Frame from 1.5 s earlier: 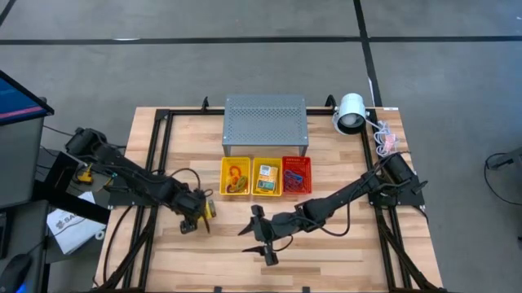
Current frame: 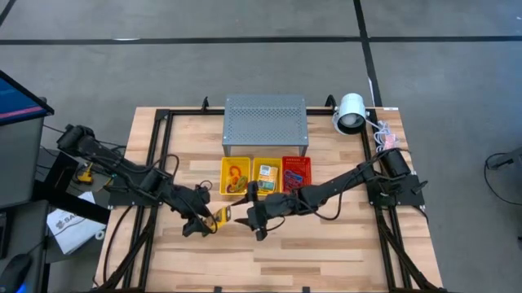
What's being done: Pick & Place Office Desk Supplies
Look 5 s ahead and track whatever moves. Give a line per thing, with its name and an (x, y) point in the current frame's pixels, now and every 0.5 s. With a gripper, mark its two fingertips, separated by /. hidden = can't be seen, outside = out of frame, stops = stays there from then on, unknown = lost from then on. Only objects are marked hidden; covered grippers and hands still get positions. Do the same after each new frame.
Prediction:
yellow packaged calculator: (219, 218) (220, 219) (221, 219) (222, 220) (226, 215) (229, 210) (237, 202) (251, 190) (261, 186) (265, 184) (267, 183)
robot's left gripper: (211, 219)/(210, 232) (216, 221)/(215, 233) (217, 220)/(216, 232) (217, 219)/(216, 232) (217, 218)/(217, 232) (211, 208)/(214, 223) (208, 211)/(210, 226) (208, 211)/(210, 226) (206, 215)/(207, 230) stops
robot's right gripper: (234, 219)/(232, 205) (233, 222)/(231, 212) (232, 219)/(231, 214) (232, 216)/(232, 216) (233, 217)/(233, 217) (236, 214)/(236, 214) (245, 192)/(245, 192) (263, 173)/(263, 173) (268, 171)/(268, 171) (274, 178)/(274, 178) (275, 178)/(275, 178)

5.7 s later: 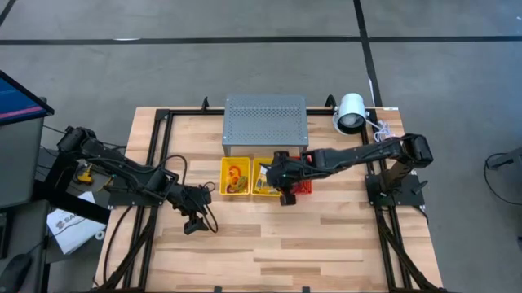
robot's left gripper: (206, 215)/(208, 230) (206, 215)/(208, 230) (207, 214)/(208, 229) (209, 209)/(211, 225) (209, 201)/(212, 217) (219, 194)/(221, 211) (212, 173)/(214, 192) (206, 172)/(210, 186) (212, 167)/(218, 177) (214, 170)/(222, 176) (218, 173)/(226, 178)
robot's right gripper: (271, 183)/(270, 180) (270, 180)/(270, 169) (270, 171)/(270, 159) (277, 179)/(278, 166) (276, 193)/(278, 180) (272, 191)/(274, 178) (283, 184)/(286, 171) (284, 186)/(286, 174) (280, 187)/(283, 175) (283, 195)/(285, 182) (286, 205)/(287, 191)

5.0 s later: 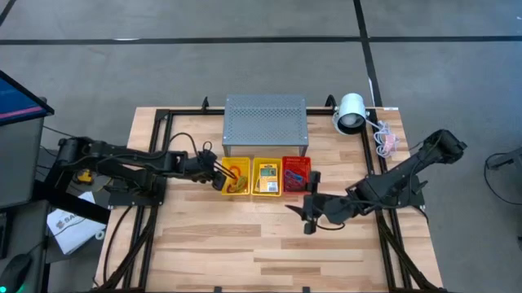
yellow basket with scissors: (235, 176) (235, 176) (235, 176) (237, 177) (237, 181) (237, 183) (239, 182) (242, 160) (244, 134) (245, 121) (244, 114)
robot's left gripper: (218, 173)/(226, 178) (220, 177)/(227, 180) (221, 177)/(226, 180) (223, 178)/(225, 180) (224, 179)/(224, 180) (225, 179)/(226, 179) (224, 175)/(225, 175) (230, 169)/(230, 170) (229, 135)/(229, 135) (233, 122)/(234, 122) (229, 114)/(229, 114)

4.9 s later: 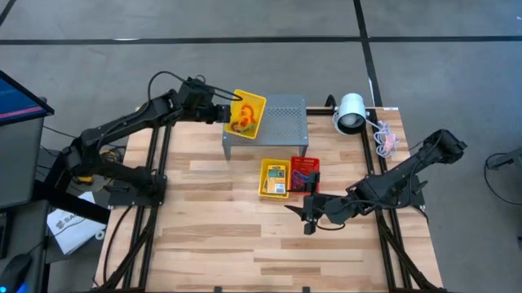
robot's left gripper: (230, 114)/(230, 114) (226, 115)/(226, 115) (226, 118)/(226, 118) (228, 118)/(229, 118) (226, 117)/(233, 117) (223, 108)/(232, 109) (233, 117)/(237, 125) (238, 148)/(238, 162) (233, 168)/(232, 182) (231, 183)/(228, 196) (228, 197)/(223, 211)
robot's right gripper: (285, 205)/(286, 192) (285, 205)/(286, 192) (285, 205)/(286, 192) (285, 206)/(286, 192) (285, 206)/(286, 193) (285, 206)/(286, 192) (280, 193)/(282, 180) (281, 193)/(281, 180) (283, 204)/(283, 192) (279, 207)/(278, 196) (274, 202)/(274, 192)

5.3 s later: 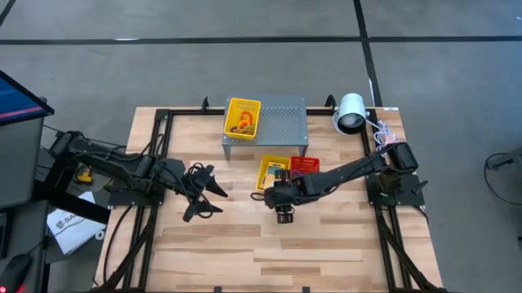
yellow packaged calculator: (274, 176) (274, 176) (274, 176) (274, 176) (271, 177) (267, 182) (267, 184) (272, 173) (272, 155) (272, 137) (272, 126)
yellow basket with calculators: (273, 175) (273, 175) (273, 175) (273, 175) (270, 176) (266, 183) (266, 185) (271, 174) (272, 156) (273, 138) (273, 127)
robot's right gripper: (273, 201)/(273, 192) (273, 195)/(273, 186) (271, 198)/(271, 189) (272, 195)/(273, 192) (273, 194)/(273, 194) (269, 197)/(269, 197) (271, 201)/(271, 201) (273, 195)/(273, 195) (275, 175)/(275, 175) (276, 156)/(276, 156) (274, 144)/(274, 144)

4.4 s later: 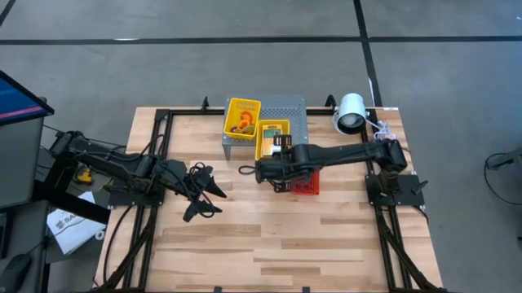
yellow packaged calculator: (272, 139) (272, 126) (271, 124) (271, 121) (271, 119) (269, 121) stops
yellow basket with calculators: (272, 140) (273, 128) (273, 124) (272, 121) (271, 119) (269, 122) stops
robot's left gripper: (226, 198)/(222, 211) (226, 198)/(222, 211) (226, 198)/(222, 211) (226, 198)/(222, 211) (226, 198)/(222, 211) (226, 198)/(222, 211) (226, 198)/(222, 211) (226, 198)/(222, 211) (225, 191)/(220, 206) (212, 179)/(206, 194) (217, 181)/(211, 196)
robot's right gripper: (275, 159)/(275, 159) (275, 145)/(275, 145) (272, 141)/(272, 141) (275, 134)/(275, 133) (273, 135)/(273, 135) (271, 136)/(271, 131) (270, 137)/(270, 126) (277, 139)/(278, 125) (277, 167)/(275, 153) (283, 167)/(282, 154) (291, 183)/(290, 170)

